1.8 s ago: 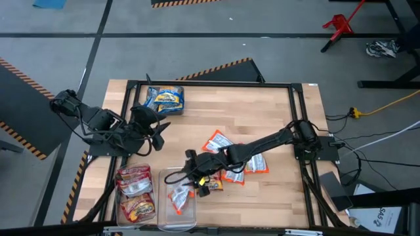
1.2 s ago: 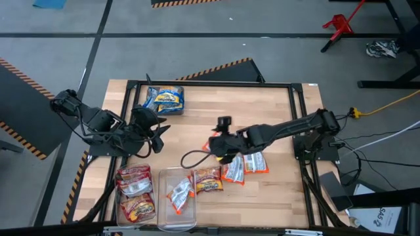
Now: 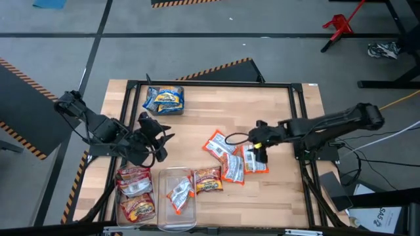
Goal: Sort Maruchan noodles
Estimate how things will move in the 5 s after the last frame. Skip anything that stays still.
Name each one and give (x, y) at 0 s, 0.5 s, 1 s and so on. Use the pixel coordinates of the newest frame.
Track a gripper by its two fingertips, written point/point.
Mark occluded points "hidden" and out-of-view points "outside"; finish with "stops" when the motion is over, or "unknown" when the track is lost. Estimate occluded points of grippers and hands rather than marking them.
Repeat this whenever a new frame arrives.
orange and white noodle packet: (255, 159) (255, 159) (255, 159) (254, 158) (254, 157) (250, 151) (235, 146) (217, 155) (199, 175) (184, 195) (185, 192)
robot's right gripper: (248, 151)/(248, 140) (249, 153)/(248, 142) (256, 150)/(258, 137) (254, 151)/(255, 137) (254, 152)/(254, 143) (250, 143)/(250, 142) (235, 138)/(235, 138) (221, 150)/(221, 150) (201, 173)/(201, 173) (186, 189)/(186, 189) (186, 187)/(186, 187)

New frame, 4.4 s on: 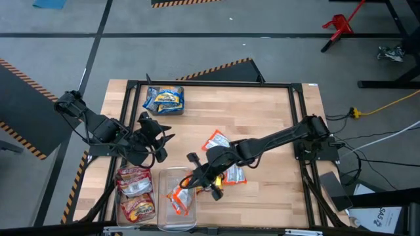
orange and white noodle packet: (184, 195) (185, 193) (185, 188) (185, 186) (182, 184) (182, 182) (188, 161) (188, 153) (191, 151) stops
robot's left gripper: (172, 128)/(175, 134) (172, 130)/(175, 136) (172, 133)/(175, 139) (170, 150)/(171, 157) (181, 168)/(181, 176) (186, 168)/(187, 174) (185, 153)/(188, 157) (182, 139)/(185, 145) (185, 142)/(187, 148) (188, 144)/(190, 149) (188, 146)/(189, 146)
robot's right gripper: (186, 189)/(186, 189) (187, 188)/(187, 188) (186, 186)/(186, 186) (187, 185)/(187, 185) (185, 180)/(185, 180) (184, 176)/(184, 176) (187, 155)/(187, 155) (187, 141)/(187, 141) stops

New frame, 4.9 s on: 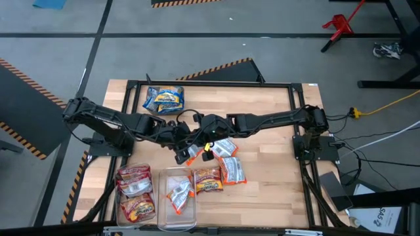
orange and white noodle packet: (194, 151) (191, 159) (178, 189) (175, 195) (178, 190) (177, 189) stops
robot's left gripper: (189, 145)/(189, 146) (187, 155)/(187, 155) (172, 188)/(172, 188) (175, 193)/(175, 193) (177, 187)/(176, 190) (175, 180)/(172, 188) (176, 180)/(175, 187) (180, 181)/(179, 185) (182, 179)/(182, 183) (189, 170)/(189, 175) (190, 168)/(190, 173)
robot's right gripper: (187, 143)/(187, 143) (219, 136)/(217, 126) (233, 129)/(232, 118) (233, 130)/(232, 119) (237, 132)/(236, 121) (238, 132)/(236, 121) (238, 130)/(237, 120) (236, 139)/(236, 130) (235, 158)/(232, 149) (231, 172)/(225, 158) (228, 167)/(225, 157)

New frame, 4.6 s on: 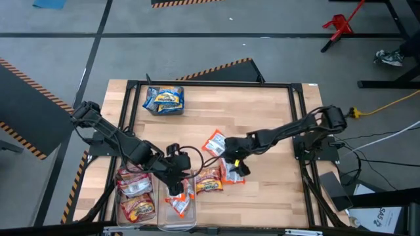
orange and white noodle packet: (232, 170) (226, 165) (219, 160) (214, 156) (208, 153) (203, 149) (203, 149) (205, 152) (207, 148) (209, 146) (209, 143)
robot's left gripper: (189, 169)/(190, 174) (190, 168)/(190, 173) (187, 167)/(188, 172) (182, 146)/(184, 151) (186, 138)/(189, 144) (190, 138)/(193, 143) (192, 134)/(195, 140) (194, 145)/(196, 150) (195, 136)/(197, 142) (195, 140)/(197, 147) (199, 134)/(204, 144)
robot's right gripper: (230, 171)/(224, 157) (228, 165)/(226, 158) (219, 160)/(219, 160) (200, 152)/(200, 152) (199, 149)/(199, 149) (200, 149)/(200, 149) (200, 149)/(200, 149) (202, 150)/(201, 149) (205, 149)/(205, 148) (206, 146)/(206, 146) (207, 142)/(207, 141)

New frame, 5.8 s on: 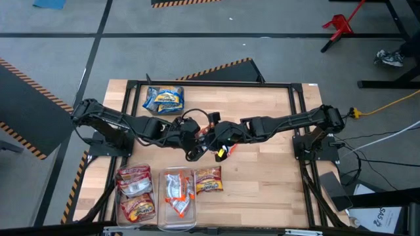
orange and white noodle packet: (207, 140) (207, 141) (201, 148) (189, 170) (176, 210) (174, 208) (176, 207) (180, 207) (179, 207) stops
robot's left gripper: (198, 133)/(205, 142) (199, 137)/(203, 144) (198, 139)/(200, 143) (182, 172)/(183, 175) (170, 203)/(170, 207) (175, 203)/(173, 206) (176, 203)/(173, 206) (181, 203)/(178, 207) (179, 204)/(174, 210) (177, 202)/(174, 208) (175, 202)/(172, 207)
robot's right gripper: (201, 138)/(201, 137) (200, 140)/(200, 139) (206, 146)/(203, 137) (233, 145)/(229, 132) (235, 145)/(231, 132) (237, 145)/(232, 132) stops

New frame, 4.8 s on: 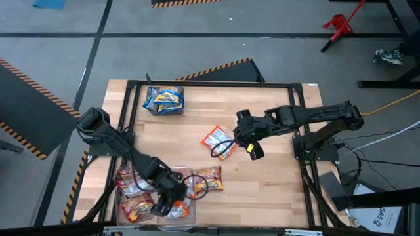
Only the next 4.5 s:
orange and white noodle packet: (219, 143) (219, 143) (219, 143) (218, 143) (218, 143) (219, 138) (220, 132) (215, 119) (210, 112) (204, 106)
robot's left gripper: (174, 202)/(172, 207) (182, 196)/(180, 200) (191, 152)/(190, 158) (193, 144)/(192, 154) (191, 139)/(191, 148) (190, 133)/(192, 142) (184, 127)/(188, 134) (190, 127)/(193, 131) (189, 119)/(191, 124) (193, 116)/(194, 121)
robot's right gripper: (239, 145)/(235, 132) (237, 133)/(235, 120) (227, 128)/(230, 119) (223, 135)/(228, 123) (221, 139)/(226, 128) (223, 137)/(224, 135) (222, 126)/(222, 126) (219, 116)/(219, 116) (211, 103)/(211, 103) (209, 101)/(209, 101)

